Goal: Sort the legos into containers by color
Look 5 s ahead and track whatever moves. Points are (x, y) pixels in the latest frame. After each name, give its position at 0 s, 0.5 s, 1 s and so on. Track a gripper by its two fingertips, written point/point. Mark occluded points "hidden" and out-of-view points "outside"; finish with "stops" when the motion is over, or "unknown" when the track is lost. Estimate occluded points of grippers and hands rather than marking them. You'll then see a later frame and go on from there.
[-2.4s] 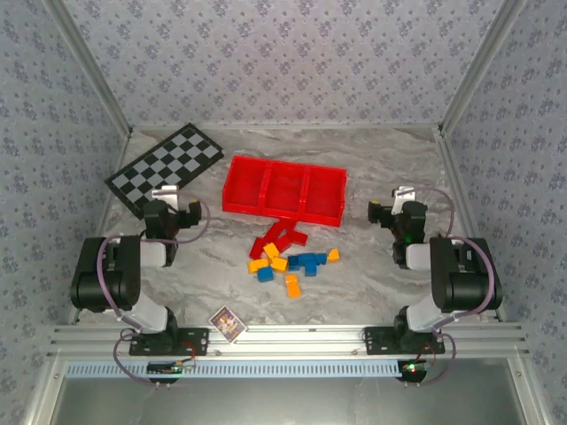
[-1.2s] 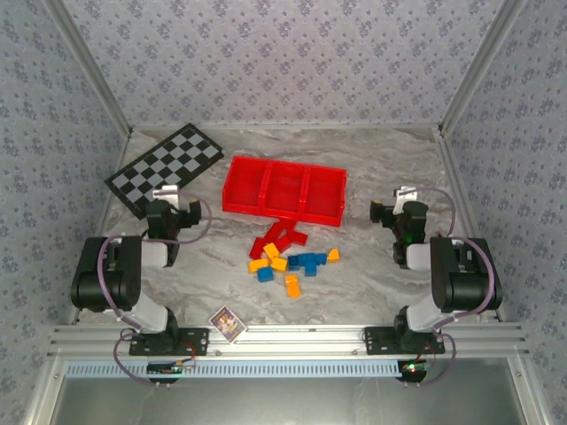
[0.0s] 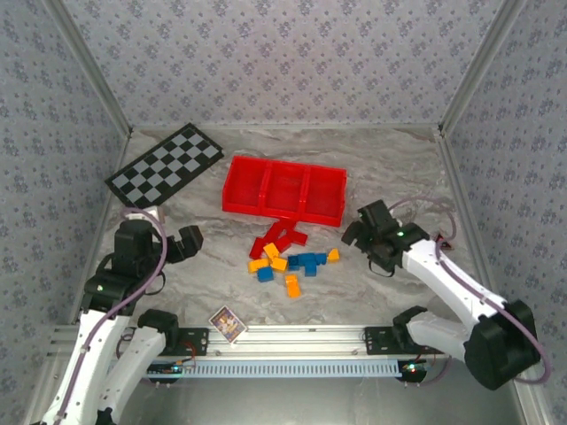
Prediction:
small yellow lego: (333, 255) (333, 255) (333, 255) (333, 255) (334, 256) (334, 257) hidden hidden (316, 189) (317, 194) (318, 200)
robot's left gripper: (163, 241)/(194, 231) (186, 244)/(214, 239) (195, 243)/(221, 241) (197, 244)/(223, 241) (197, 244)/(223, 240) stops
robot's right gripper: (351, 238)/(379, 257) (326, 239)/(352, 253) (322, 241)/(344, 249) (326, 249)/(346, 255) (330, 251)/(343, 255) (336, 254)/(345, 256) (335, 227)/(344, 228) (330, 180)/(337, 181) (315, 183)/(325, 185) (313, 181)/(334, 185) (319, 210)/(342, 216)

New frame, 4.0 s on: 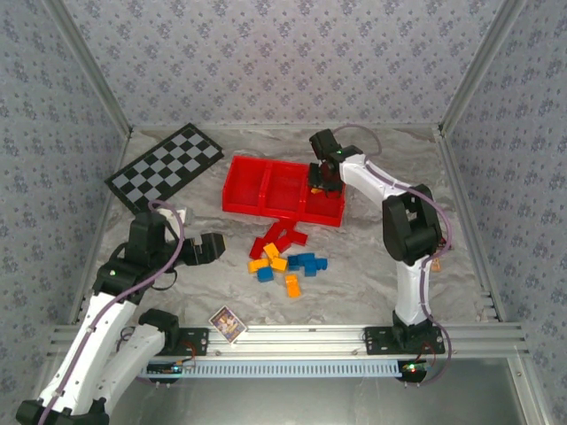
small yellow lego: (316, 189) (317, 194) (318, 200) stops
blue lego brick: (310, 268) (310, 268) (310, 268) (310, 268) (310, 268) (310, 268) hidden hidden hidden hidden (279, 197)
robot's right gripper: (315, 183)/(325, 185) (313, 182)/(334, 186) (319, 209)/(342, 215) (312, 253)/(336, 257) (307, 264)/(326, 266) (306, 269)/(321, 270) (305, 268)/(315, 268) (304, 262)/(313, 261) (290, 201)/(300, 201) (278, 178)/(287, 179) (274, 188)/(290, 189)

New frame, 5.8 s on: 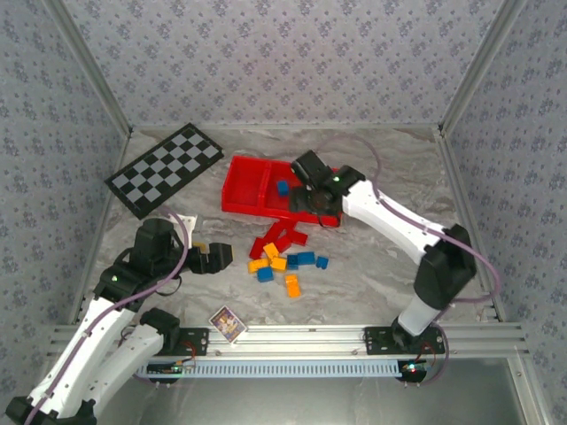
small blue lego: (322, 262) (322, 262) (322, 262) (322, 262) hidden hidden hidden hidden hidden (275, 205) (275, 205)
robot's right gripper: (297, 204)/(321, 206) (317, 242)/(350, 249) (322, 259)/(353, 268) (317, 258)/(340, 265) (320, 260)/(339, 265) (323, 255)/(340, 259) (324, 255)/(334, 257) (308, 234)/(318, 234) (281, 184)/(290, 184) (274, 181)/(297, 179) (272, 173)/(305, 171)

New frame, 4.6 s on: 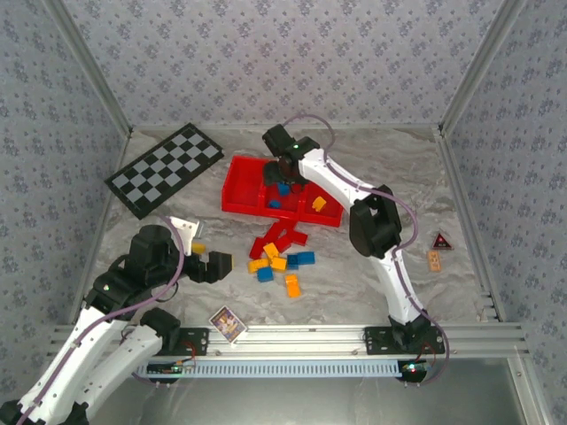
robot's right gripper: (273, 180)/(297, 179) (276, 178)/(310, 176) (312, 243)/(344, 244) (297, 260)/(325, 264) (281, 253)/(302, 254) (284, 254)/(304, 253) (287, 258)/(304, 257) (290, 257)/(300, 256) (283, 240)/(292, 239) (275, 184)/(283, 184) (278, 179)/(285, 178)

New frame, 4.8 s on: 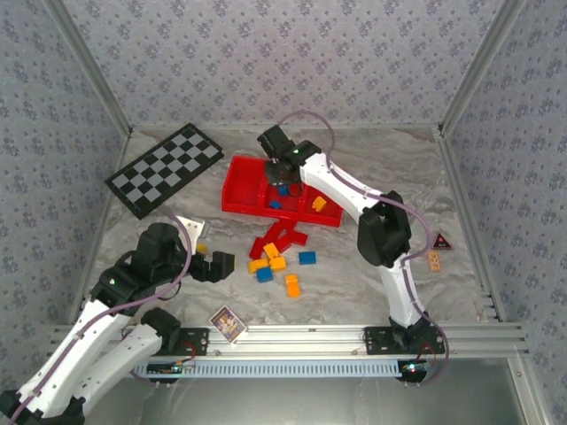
blue lego brick: (307, 258) (307, 258) (307, 258) (307, 258) (307, 258) (307, 258) (307, 257) (307, 257) hidden hidden (286, 184)
robot's right gripper: (276, 177)/(284, 176) (281, 185)/(293, 183) (275, 192)/(297, 185) (295, 212)/(328, 205) (297, 247)/(326, 243) (295, 251)/(322, 248) (299, 255)/(318, 254) (301, 256)/(314, 255) (285, 216)/(298, 215) (281, 187)/(293, 187) (273, 173)/(297, 174)

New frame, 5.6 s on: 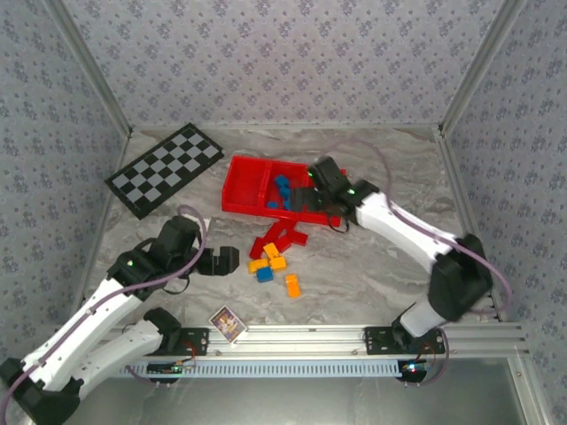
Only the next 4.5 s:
long yellow lego: (292, 285) (292, 285) (292, 285) (292, 285) (292, 285) hidden hidden hidden (321, 188) (327, 198)
robot's left gripper: (204, 254)/(234, 256) (235, 277)/(268, 277) (277, 276)/(307, 276) (281, 284)/(301, 282) (285, 283)/(296, 281) (289, 267)/(299, 267) (296, 200)/(306, 200) (318, 179)/(327, 180) (314, 164)/(331, 163) (295, 175)/(327, 179)
robot's right gripper: (298, 200)/(330, 199) (349, 236)/(381, 241) (367, 239)/(397, 247) (363, 241)/(393, 248) (363, 241)/(393, 248) (374, 234)/(406, 241) (377, 237)/(410, 244) stops

